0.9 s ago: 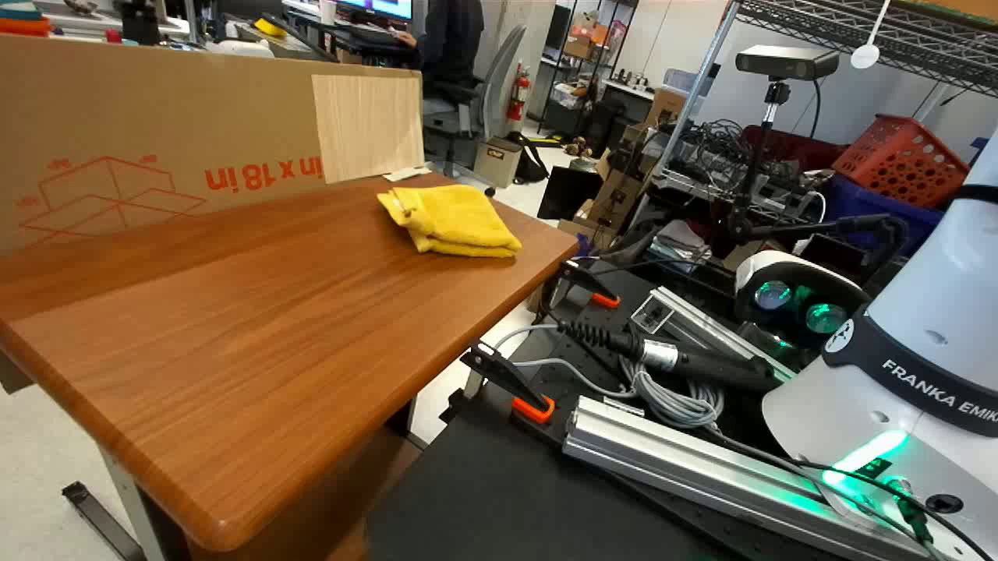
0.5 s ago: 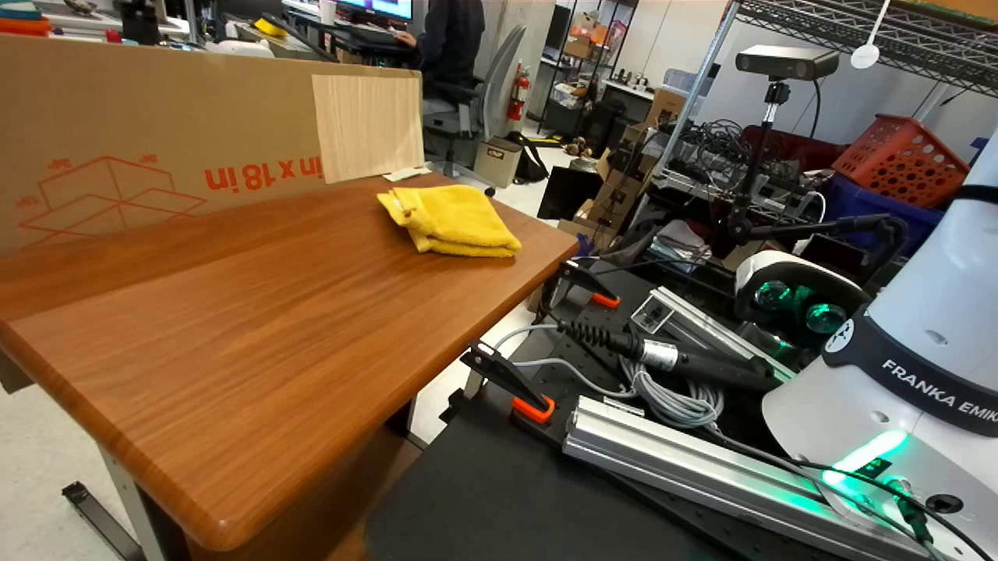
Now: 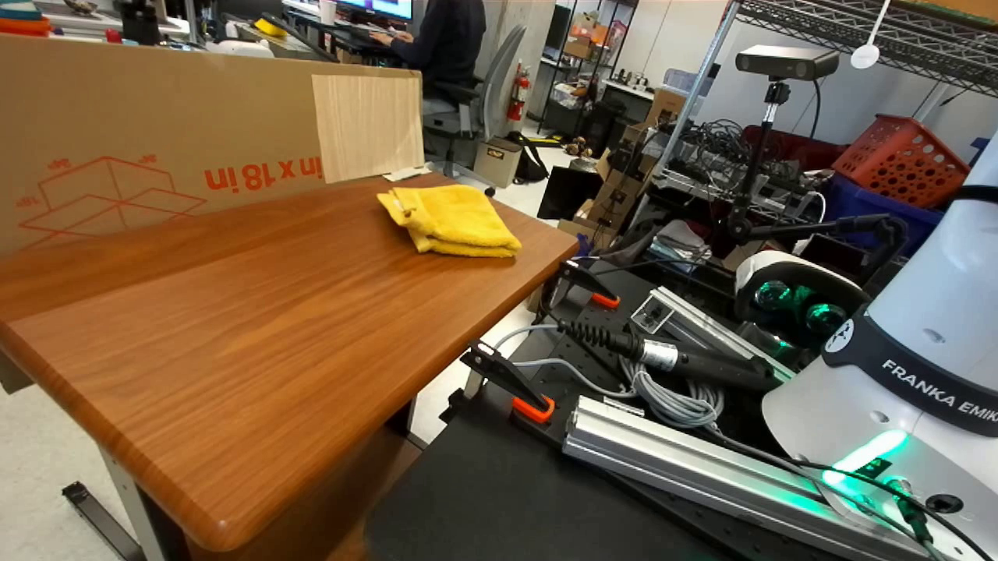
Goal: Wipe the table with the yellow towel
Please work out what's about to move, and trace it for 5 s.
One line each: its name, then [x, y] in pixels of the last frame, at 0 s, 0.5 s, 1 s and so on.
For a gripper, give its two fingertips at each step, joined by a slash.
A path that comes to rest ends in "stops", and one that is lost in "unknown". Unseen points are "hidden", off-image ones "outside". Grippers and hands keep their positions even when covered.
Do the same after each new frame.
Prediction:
yellow towel: [451, 221] [451, 221] [451, 221] [451, 221] [451, 221] [453, 222] [465, 228] [497, 243] [463, 261] [430, 279] [368, 283]
gripper: outside [530, 4]/outside [527, 58]/[474, 49] [506, 153]/[455, 155] [473, 183]/[422, 178] [478, 203]/[429, 201] [485, 212]/[438, 215] [505, 224]/[467, 245] [482, 232]/[444, 261] [444, 248]/[395, 279] [404, 252]/[342, 282]

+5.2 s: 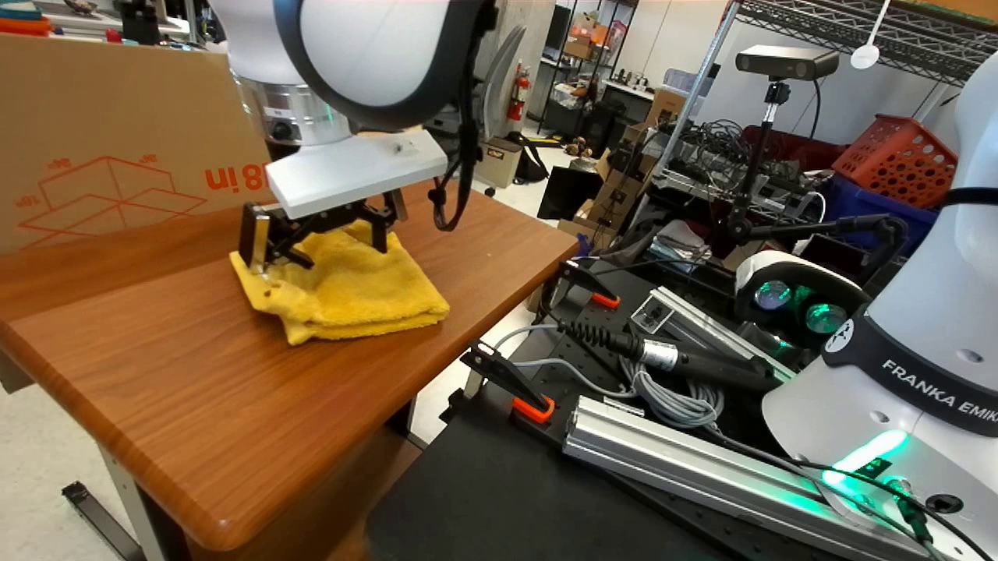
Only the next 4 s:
yellow towel: [343, 284] [285, 261] [299, 235] [342, 221] [400, 218] [455, 215] [463, 217] stops
gripper: [376, 249]/[306, 277] [327, 215]/[246, 227] [359, 208]/[291, 213] [394, 201]/[334, 203] [443, 202]/[391, 206] [488, 202]/[440, 209] [494, 202]/[445, 208] [511, 176]/[463, 180] unknown

